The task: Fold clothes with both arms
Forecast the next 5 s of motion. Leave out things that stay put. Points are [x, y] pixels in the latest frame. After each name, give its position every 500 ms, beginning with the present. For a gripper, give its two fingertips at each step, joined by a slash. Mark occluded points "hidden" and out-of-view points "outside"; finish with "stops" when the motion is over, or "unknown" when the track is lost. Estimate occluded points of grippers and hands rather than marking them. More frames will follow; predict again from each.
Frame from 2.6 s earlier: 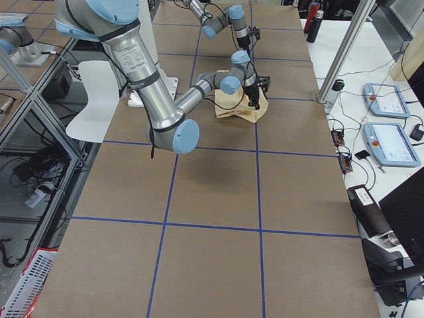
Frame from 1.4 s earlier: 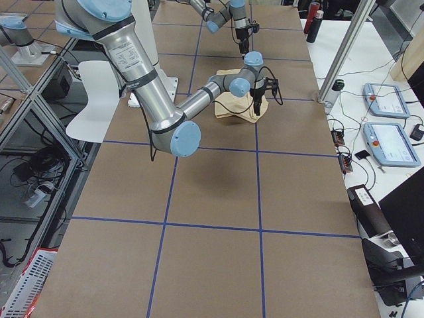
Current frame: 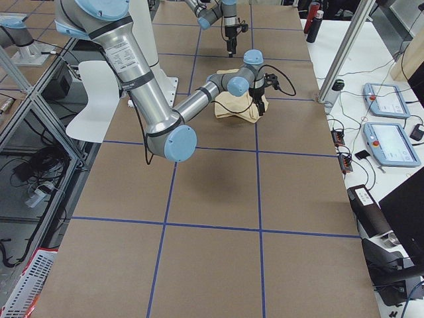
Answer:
pale yellow garment: [240, 95] [240, 95] [240, 95] [239, 95] [238, 95] [238, 94] [243, 91] [253, 85] [260, 83] stops
robot's left gripper: [233, 56]/[230, 60] [224, 66]/[221, 70] [220, 71]/[218, 75] [218, 73]/[217, 76] [218, 75]/[218, 75] [225, 70]/[225, 70] [244, 63]/[244, 63] [269, 63]/[269, 63] [283, 62]/[283, 63] [283, 50]/[280, 56] [280, 46]/[276, 54]
robot's right gripper: [255, 104]/[260, 116] [253, 105]/[260, 116] [253, 104]/[260, 115] [253, 104]/[260, 115] [253, 104]/[260, 115] [252, 104]/[260, 115] [252, 104]/[260, 116] [253, 104]/[260, 115] [253, 104]/[260, 115] [252, 100]/[257, 111] [256, 91]/[256, 102]

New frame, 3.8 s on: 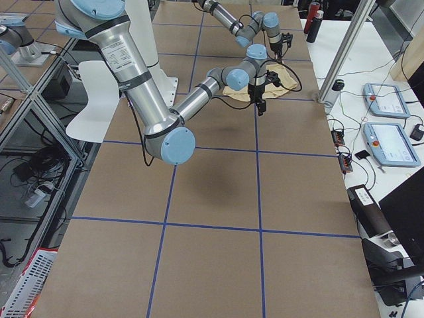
pale yellow garment: [260, 83] [261, 83] [261, 82] [262, 82] [262, 82] [262, 82] [262, 82] [262, 82] [256, 86] [249, 91] [246, 93]
robot's left gripper: [280, 64]/[280, 64] [286, 53]/[284, 58] [281, 46]/[277, 54] stops
robot's right gripper: [253, 104]/[260, 115] [252, 102]/[258, 114] [255, 93]/[256, 105] [256, 89]/[255, 99] [254, 91]/[254, 97] [252, 94]/[252, 100] [250, 96]/[250, 101] [250, 98]/[250, 99] [246, 101]/[246, 101] [232, 103]/[232, 103] [229, 103]/[229, 107]

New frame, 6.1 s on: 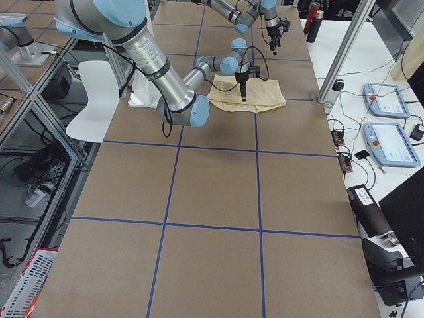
robot's right gripper: [244, 93]/[244, 101] [243, 95]/[244, 102] [243, 95]/[245, 102] [243, 96]/[245, 103] [243, 99]/[245, 106] [241, 103]/[244, 109] [238, 108]/[242, 115] [238, 97]/[240, 104] [228, 93]/[228, 101] [224, 97]/[224, 103] [222, 101]/[224, 106]

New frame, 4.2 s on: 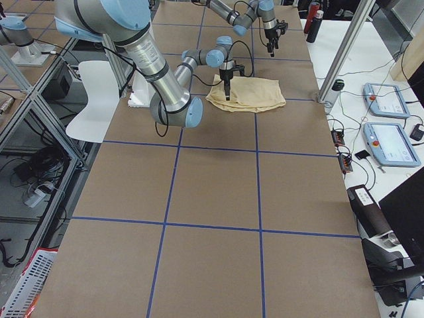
robot's right gripper: [226, 94]/[226, 101] [223, 98]/[224, 104] [221, 102]/[223, 108] [218, 110]/[220, 116] [226, 103]/[228, 110] [232, 101]/[234, 108] [233, 105]/[236, 112] [236, 111]/[240, 117] [244, 106]/[247, 113] [249, 102]/[250, 109] [245, 105]/[247, 112]

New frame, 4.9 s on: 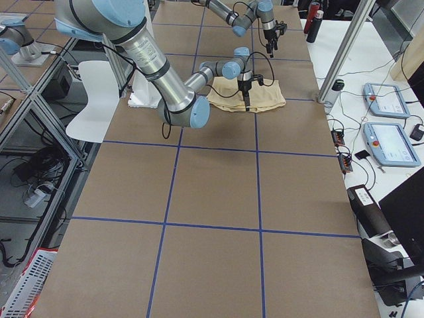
robot's left gripper: [276, 51]/[272, 58] [275, 51]/[271, 59] [275, 52]/[271, 59] [271, 53]/[268, 59] [245, 62]/[243, 66] [225, 72]/[225, 77] [220, 77]/[220, 80] [217, 79]/[217, 81] [215, 78]/[215, 81] stops
robot's right gripper: [246, 104]/[248, 111] [248, 110]/[252, 116] [253, 116]/[257, 122] [254, 114]/[258, 122] [246, 109]/[247, 122] [238, 109]/[237, 123] [236, 108]/[235, 122] stops

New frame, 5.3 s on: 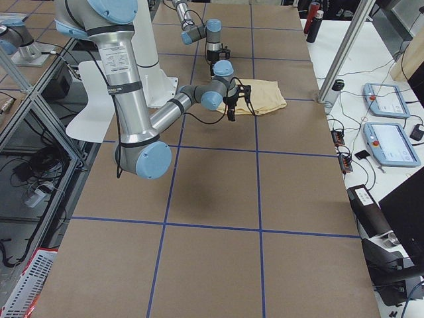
robot's right gripper: [235, 107]/[233, 121] [234, 107]/[233, 121] [231, 104]/[228, 117] [226, 96]/[221, 108] [227, 99]/[223, 108] [226, 105]/[223, 113] [225, 106]/[222, 113] stops

